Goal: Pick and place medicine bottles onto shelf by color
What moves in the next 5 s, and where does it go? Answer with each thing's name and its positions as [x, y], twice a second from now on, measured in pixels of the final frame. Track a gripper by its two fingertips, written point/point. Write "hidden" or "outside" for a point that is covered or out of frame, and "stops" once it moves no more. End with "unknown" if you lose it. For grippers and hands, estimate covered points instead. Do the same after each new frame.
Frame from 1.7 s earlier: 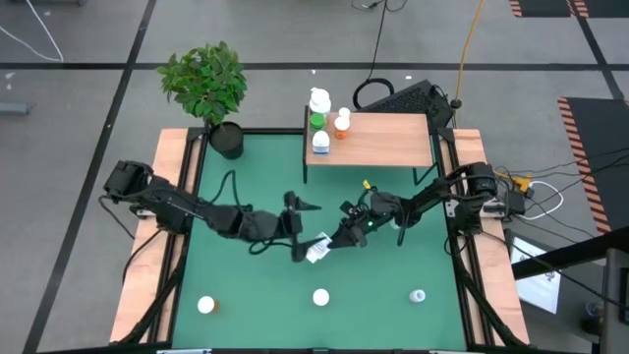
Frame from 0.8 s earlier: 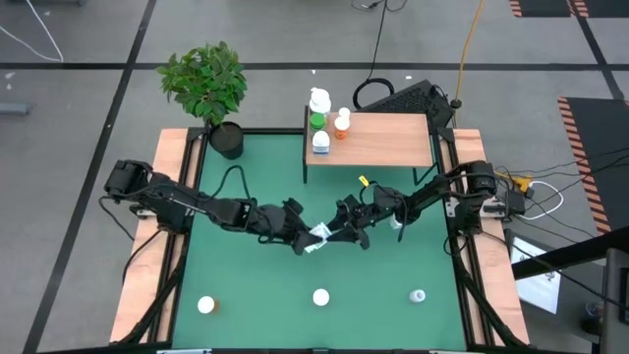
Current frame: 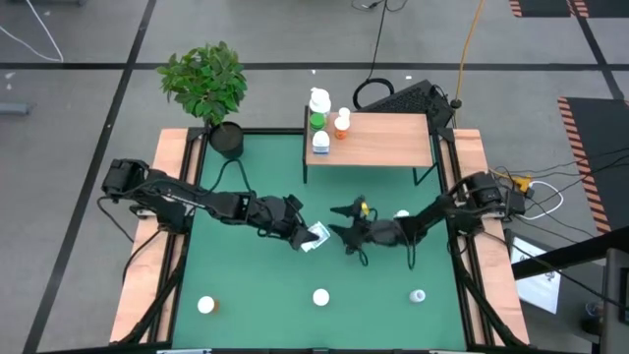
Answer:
white bottle with blue label: [314, 237] [319, 229] [324, 221] [326, 215] [328, 208] [329, 210] [331, 219] [336, 222] [336, 227] stops
robot's left gripper: [315, 234]/[318, 238] [322, 218]/[325, 221] [326, 215]/[329, 218] [328, 204]/[331, 204] [330, 210]/[332, 209] [330, 207]/[333, 211] [332, 193]/[333, 210] [332, 209]/[328, 232] [329, 220]/[324, 242] [338, 216]/[334, 241] [337, 220]/[335, 236]
robot's right gripper: [327, 225]/[330, 210] [333, 223]/[335, 214] [331, 213]/[335, 207] [332, 213]/[335, 209] [328, 210]/[332, 206] [329, 216]/[332, 212] [332, 228]/[337, 221] [337, 228]/[343, 219] [340, 235]/[340, 224] stops

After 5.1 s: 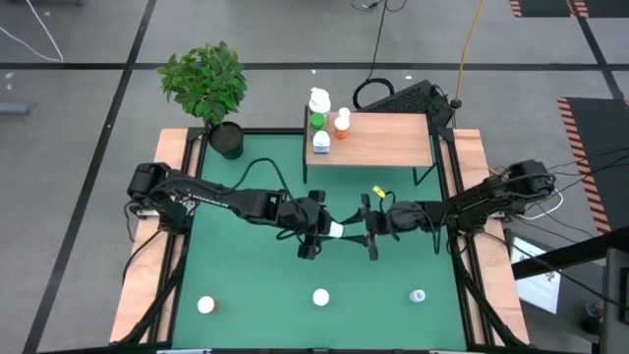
white bottle with blue label: [334, 229] [327, 217] [344, 177] [347, 147] [343, 141] stops
robot's left gripper: [336, 221]/[334, 236] [328, 211]/[327, 223] [341, 171]/[341, 184] [354, 141]/[354, 154] [343, 135]/[344, 147] [341, 136]/[341, 149] [340, 136]/[340, 149] [343, 135]/[344, 147] [343, 135]/[343, 148] [343, 130]/[345, 148] [342, 123]/[345, 142]
robot's right gripper: [339, 237]/[338, 226] [341, 220]/[344, 205] [365, 220]/[367, 208] [368, 220]/[370, 207] [369, 220]/[370, 208] [369, 220]/[370, 208] [369, 220]/[370, 208] [369, 220]/[370, 208] [369, 224]/[369, 211] [369, 219]/[369, 207] [362, 215]/[363, 201]

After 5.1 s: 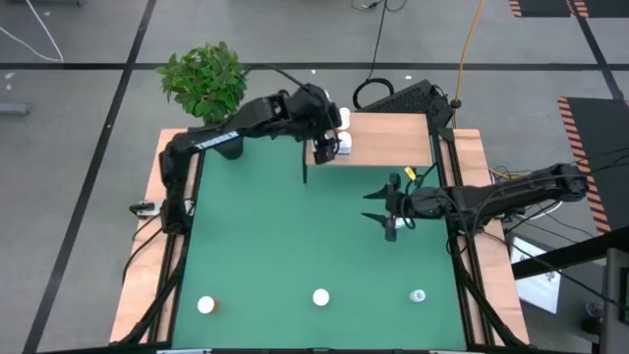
robot's left gripper: [337, 121]/[341, 140] [340, 184]/[340, 196] [329, 206]/[330, 217] [318, 210]/[320, 221] [318, 209]/[322, 226] [320, 212]/[324, 229] stops
robot's right gripper: [362, 213]/[364, 198] [389, 227]/[387, 210] [397, 226]/[396, 209] [396, 228]/[395, 212] [401, 225]/[400, 209] [402, 227]/[400, 211] [397, 223]/[399, 207] [407, 222]/[411, 206] [391, 233]/[397, 220] [407, 229]/[407, 213] [397, 251]/[398, 236]

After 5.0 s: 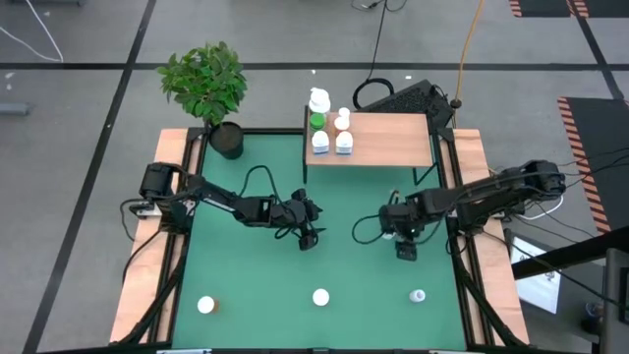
white bottle with blue label: [390, 229] [377, 229] [367, 232] [354, 234] [357, 233] [356, 230] [359, 209] [371, 138] [370, 113] [366, 116] [365, 117]
robot's right gripper: [397, 251]/[398, 236] [383, 249]/[383, 234] [373, 238]/[371, 222] [343, 246]/[344, 230] [349, 244]/[347, 228] [351, 237]/[350, 226] [355, 214]/[355, 202] [370, 136]/[373, 125] [366, 114]/[368, 104] [361, 116]/[364, 105] [363, 114]/[366, 100]

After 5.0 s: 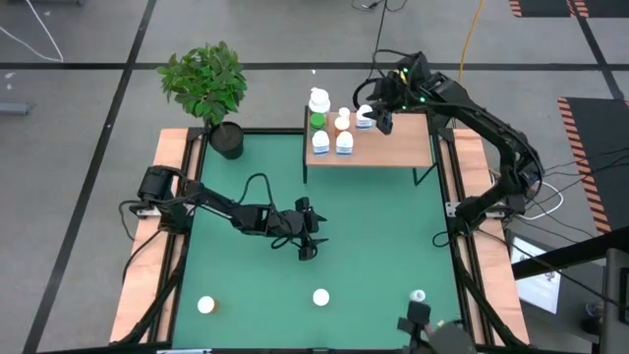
orange bottle with white cap: [320, 297] [320, 297] [320, 297] [320, 297] [320, 297] [325, 289] [342, 240] [361, 171] [365, 143] [366, 136] [365, 137]
robot's left gripper: [327, 221]/[328, 239] [311, 209]/[315, 228] [312, 227]/[315, 246] [311, 216]/[316, 234] stops
robot's right gripper: [363, 114]/[366, 100] [363, 166]/[363, 151] [356, 251]/[350, 235] [334, 297]/[323, 277] [325, 309]/[313, 291] [323, 304]/[315, 293] [341, 260]/[334, 246] [369, 151]/[373, 137] [363, 135]/[368, 125] [362, 136]/[367, 124] [363, 131]/[368, 120]

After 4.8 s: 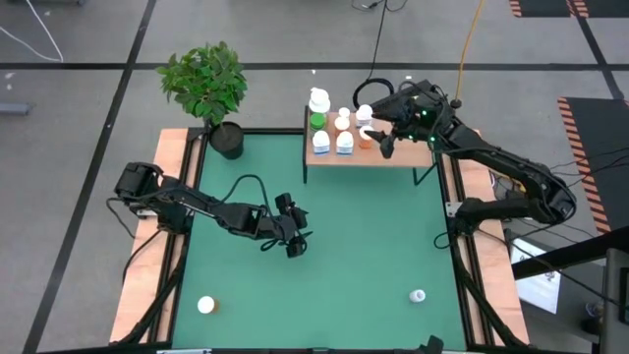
robot's left gripper: [308, 213]/[312, 231] [308, 213]/[312, 231] [308, 213]/[312, 231] [308, 213]/[312, 231] [308, 213]/[312, 231] [316, 212]/[322, 230] [301, 210]/[309, 226] [240, 255]/[246, 272] [203, 282]/[209, 300] [212, 286]/[218, 304] [206, 289]/[215, 311]
robot's right gripper: [364, 130]/[371, 116] [361, 126]/[362, 123] [363, 132]/[363, 132] [365, 126]/[365, 126] [368, 147]/[368, 147] [369, 147]/[369, 147] [365, 143]/[365, 143] [365, 180]/[365, 180] [354, 225]/[353, 210] [336, 236]/[333, 214] [333, 234]/[330, 212]

